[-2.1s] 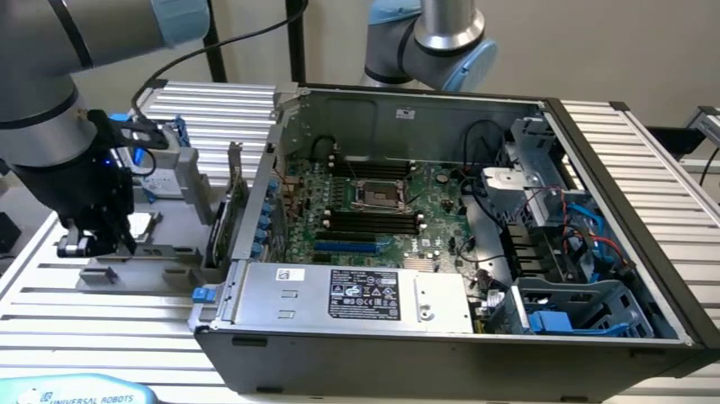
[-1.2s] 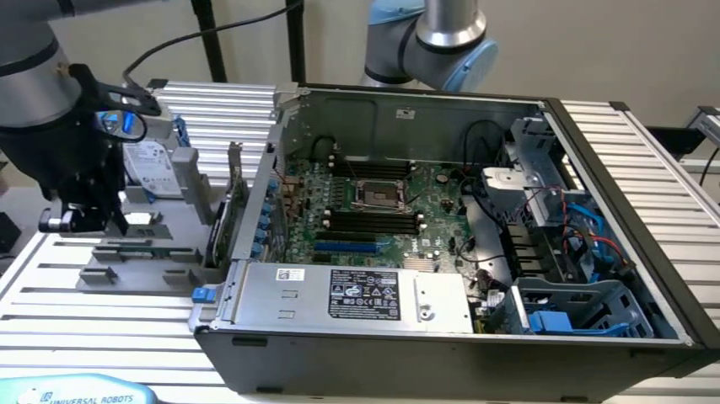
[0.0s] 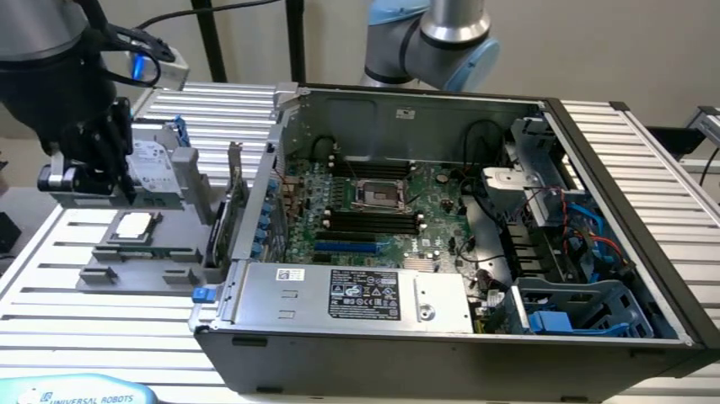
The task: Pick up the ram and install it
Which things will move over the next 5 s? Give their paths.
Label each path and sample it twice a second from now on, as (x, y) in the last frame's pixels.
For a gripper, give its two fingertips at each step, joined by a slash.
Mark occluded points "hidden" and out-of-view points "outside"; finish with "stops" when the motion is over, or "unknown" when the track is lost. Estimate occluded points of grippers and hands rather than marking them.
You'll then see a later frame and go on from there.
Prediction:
green RAM stick: (118, 201) (123, 185) (128, 169) (148, 161) (169, 155) (189, 153) (213, 152) (236, 151) (259, 151) (282, 151) (305, 151)
gripper: (125, 199)/(124, 201) (132, 184)/(130, 187) (140, 168)/(139, 171) (158, 158)/(157, 161) (178, 152)/(177, 155) (200, 151)/(199, 153) (223, 150)/(222, 153) (246, 150)/(245, 153) (269, 150)/(269, 153) (291, 150)/(291, 153) (314, 150)/(314, 153)

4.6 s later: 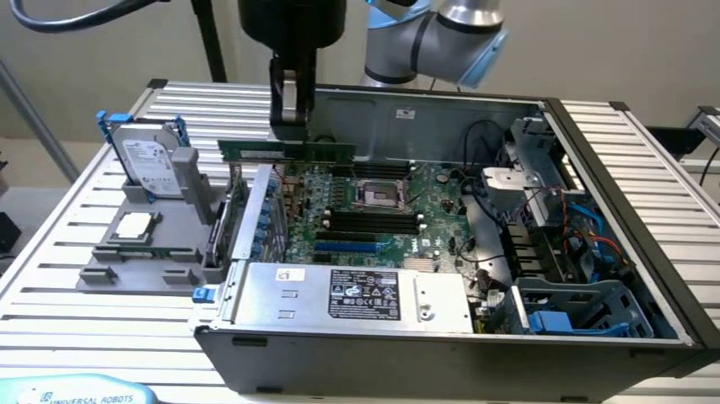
green RAM stick: (287, 151) (310, 151) (330, 150) (347, 148) (349, 144) (351, 140) (356, 139) (364, 140) (373, 142) (378, 144) (381, 146)
gripper: (296, 151)/(296, 153) (318, 150)/(318, 153) (340, 150)/(340, 153) (353, 147)/(353, 150) (356, 143)/(356, 145) (356, 139)/(357, 141) (357, 135)/(357, 137) (362, 135)/(362, 137) (376, 140)/(377, 142) (387, 145)/(387, 147) (387, 149)/(388, 151)

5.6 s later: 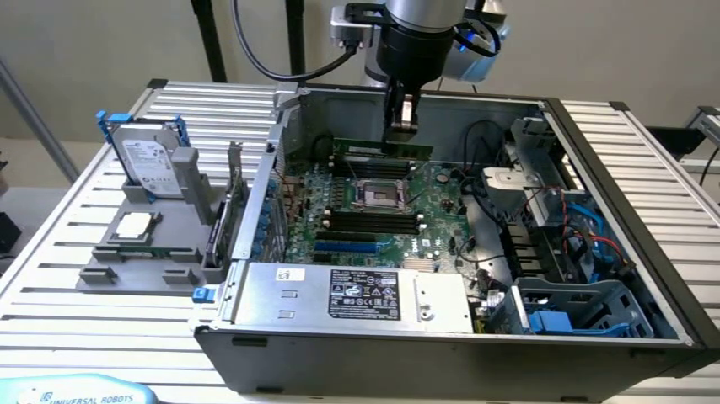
green RAM stick: (384, 149) (383, 152) (383, 154) (382, 159) (381, 170) (380, 178) (376, 184) (375, 189) (375, 194) (375, 199) (375, 203)
gripper: (387, 149)/(388, 151) (387, 149)/(388, 151) (387, 151)/(388, 153) (387, 159)/(387, 161) (387, 170)/(387, 172) (385, 180)/(386, 182) (379, 185)/(379, 187) (378, 189)/(378, 191) (378, 193)/(379, 195) (379, 198)/(379, 200) (380, 202)/(380, 204)

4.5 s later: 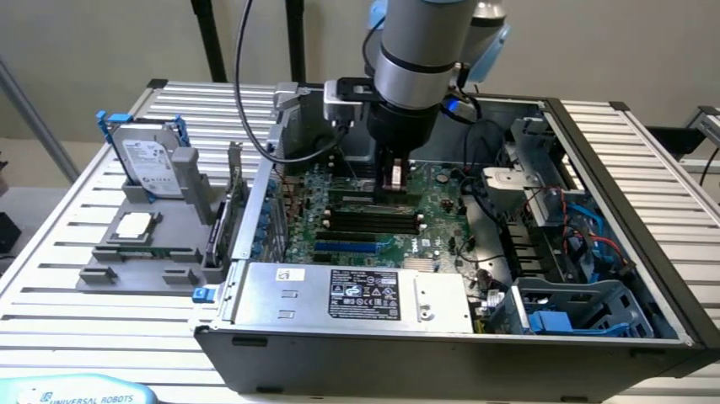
green RAM stick: (375, 199) (375, 203) (376, 207) (376, 210) stops
gripper: (379, 198)/(379, 200) (380, 202)/(380, 204) (380, 207)/(381, 209) (380, 211)/(381, 213) stops

